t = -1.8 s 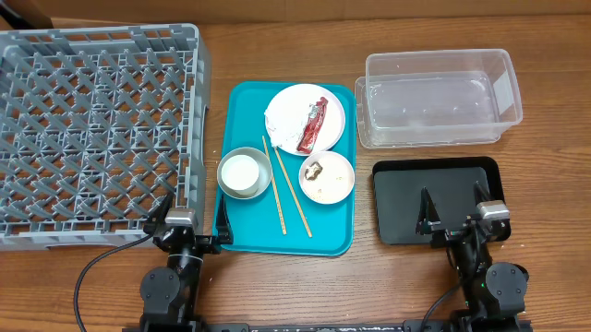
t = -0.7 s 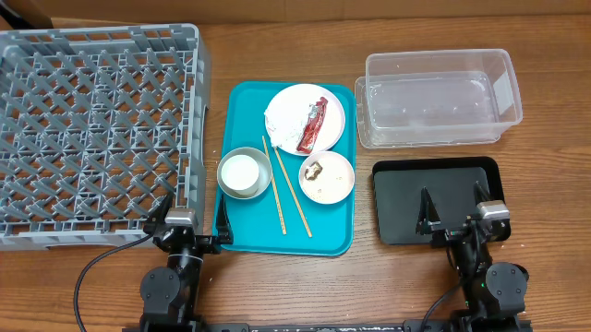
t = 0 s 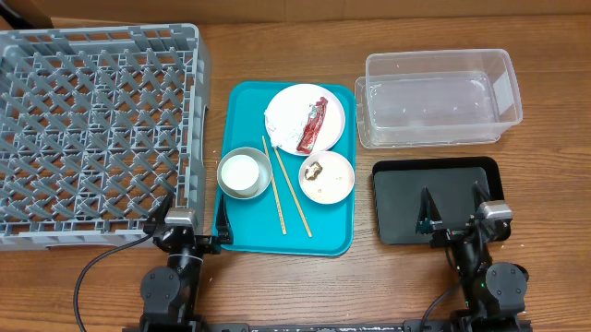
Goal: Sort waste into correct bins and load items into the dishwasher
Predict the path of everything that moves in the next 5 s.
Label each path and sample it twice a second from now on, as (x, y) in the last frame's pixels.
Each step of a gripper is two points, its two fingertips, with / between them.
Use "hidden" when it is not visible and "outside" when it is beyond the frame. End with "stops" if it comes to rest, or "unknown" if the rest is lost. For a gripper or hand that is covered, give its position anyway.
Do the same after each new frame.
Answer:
red wrapper: (312, 125) (312, 125) (312, 125) (312, 125) (312, 125) (311, 126) (308, 128) (335, 99) (380, 88) (423, 99) (422, 100)
crumpled white napkin: (287, 123) (287, 123) (287, 123) (287, 123) (287, 123) (286, 123) (285, 125) (322, 90) (373, 83) (417, 104) (417, 107)
robot's left gripper: (173, 195)/(222, 196) (160, 211)/(212, 210) (155, 204)/(210, 203) (132, 205)/(185, 191) (126, 206)/(176, 188) (121, 170)/(174, 160) (126, 165)/(178, 155) (127, 166)/(179, 155) (127, 166)/(179, 155) (126, 165)/(178, 155) (153, 158)/(205, 161)
robot's right gripper: (425, 189)/(473, 185) (431, 184)/(478, 186) (425, 151)/(475, 159) (379, 114)/(426, 114) (289, 93)/(332, 88) (286, 117)/(326, 121) (288, 125)/(312, 131) (307, 132)/(307, 132) (408, 68)/(408, 68) (418, 69)/(448, 84) (449, 96)/(489, 112)

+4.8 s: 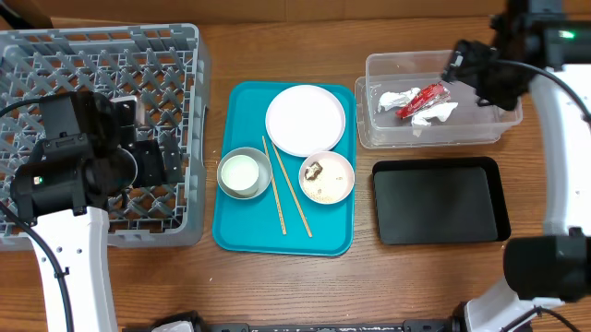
pink bowl: (327, 177) (327, 177) (327, 177) (327, 177) (331, 183) (331, 183) (342, 178) (356, 171) (375, 174) (396, 179) (417, 171)
white rice: (327, 182) (327, 182) (327, 182) hidden (331, 186) (331, 187) (342, 182) (356, 175) (378, 181) (404, 193) (416, 197)
brown food scrap: (314, 171) (314, 171) (314, 171) hidden hidden hidden hidden hidden hidden (402, 183) hidden
robot's left gripper: (129, 163)/(182, 156) (163, 158)/(214, 165) (159, 163)/(211, 170) stops
robot's right gripper: (443, 79)/(481, 96) (457, 121)/(500, 134) (320, 168)/(349, 159) (297, 196)/(311, 192) (308, 192)/(309, 192) (297, 197)/(315, 193) (299, 200)/(305, 199) (309, 190)/(309, 190) (367, 153)/(368, 153) (384, 171)/(384, 171) (420, 156)/(420, 156)

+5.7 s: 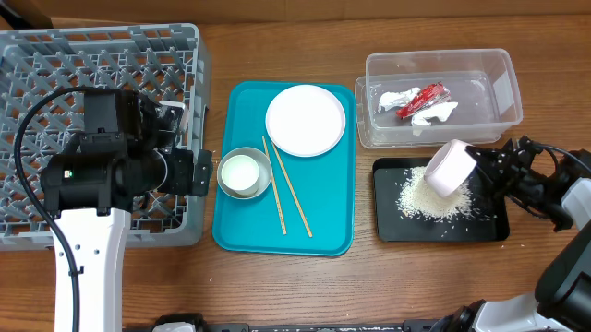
pink bowl: (450, 168) (433, 179) (369, 157) (322, 146) (319, 164) (316, 179) stops
white cup: (240, 174) (240, 174) (240, 174) (240, 174) (240, 174) (241, 175) (247, 178) (278, 148) (311, 103) (297, 110) (294, 113)
robot's left gripper: (159, 162)/(211, 168) (159, 162)/(211, 168) (159, 161)/(211, 168) (159, 161)/(210, 168) (159, 161)/(210, 168) (159, 161)/(210, 168) (159, 161)/(211, 168) (160, 161)/(211, 168) (234, 115)/(264, 132) (285, 99)/(293, 136) (296, 107)/(300, 135)
robot's right gripper: (463, 151)/(463, 151) (440, 163)/(440, 164) (380, 148)/(381, 148) (299, 184)/(299, 184) (283, 177)/(299, 168) (256, 173)/(274, 166) (261, 183)/(267, 180) (295, 138)/(295, 138) (331, 109)/(331, 109) (317, 118)/(317, 118) (313, 122)/(313, 122)

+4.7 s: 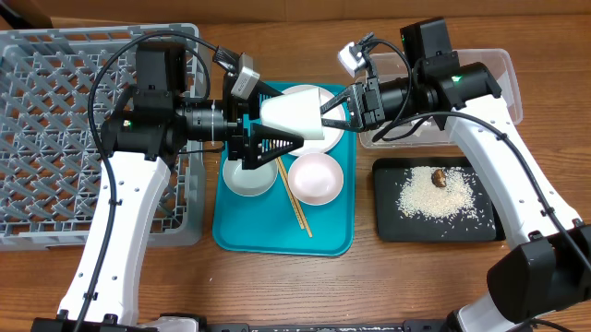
white cup: (293, 113) (295, 113) (247, 109) (143, 145) (105, 176) (112, 180) stops
robot's left gripper: (295, 104)/(301, 139) (295, 106)/(300, 132) (238, 105)/(259, 116) (114, 167)/(142, 154) (90, 187)/(119, 170) (97, 187)/(126, 171) (94, 186)/(121, 171) (79, 194)/(123, 170) (95, 158)/(142, 138) (226, 141)/(270, 148) (246, 178)/(277, 188)
robot's right gripper: (313, 121)/(313, 121) (313, 122)/(313, 123) (370, 126)/(386, 130) (457, 136)/(478, 144) (458, 137)/(478, 144) (457, 138)/(478, 145) (457, 139)/(478, 146) (457, 139)/(478, 146) (455, 142)/(488, 153) (445, 139)/(492, 156) (445, 139)/(492, 156)

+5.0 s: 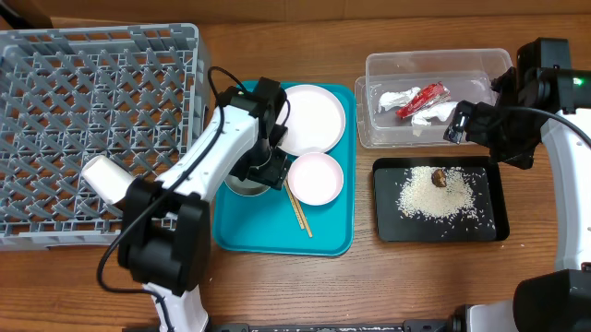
grey bowl: (250, 170) (248, 170) (241, 175) (201, 113) (163, 109) (149, 117) (149, 116) (148, 110) (141, 117) (131, 135) (131, 141)
robot's left gripper: (246, 178)/(277, 188) (258, 187)/(271, 192) (264, 189)/(264, 189) (224, 111)/(224, 111) (174, 108)/(174, 108) (155, 117)/(155, 117) (155, 115)/(155, 115) (155, 113)/(155, 113) (148, 133)/(152, 131) (130, 146)/(144, 139) (214, 117)/(255, 127)
robot's right gripper: (445, 139)/(492, 156) (445, 139)/(492, 156) (445, 139)/(492, 156) (445, 139)/(492, 156) (445, 139)/(492, 156) (445, 139)/(492, 156) (445, 139)/(492, 156) (445, 139)/(492, 156) (445, 140)/(492, 157) (445, 141)/(492, 157) (467, 147)/(517, 169)

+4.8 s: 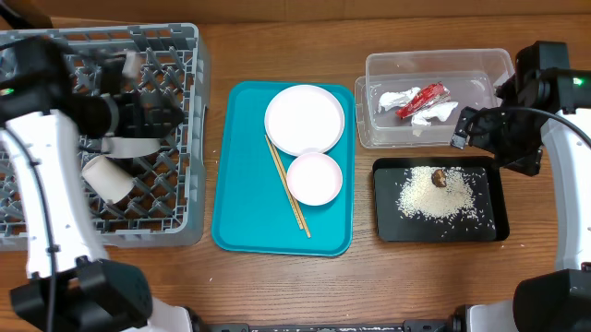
pink bowl: (314, 179) (314, 179) (272, 145) (230, 110) (176, 81) (161, 81) (147, 82) (138, 91) stops
robot's left gripper: (145, 118)/(183, 116) (293, 124)/(334, 149) (325, 187)/(344, 203) (328, 171)/(328, 171) (212, 79)/(212, 80) (171, 72)/(171, 72) (164, 75)/(164, 75) (120, 102)/(127, 91) (79, 91)/(100, 80) (89, 135)/(138, 113) (159, 172)/(212, 154)
robot's right gripper: (452, 146)/(501, 164) (500, 148)/(544, 181) (498, 147)/(541, 180) (498, 147)/(541, 181) (498, 147)/(541, 181) (498, 146)/(541, 180) (498, 147)/(541, 180) (498, 147)/(541, 180) (497, 148)/(541, 181) stops

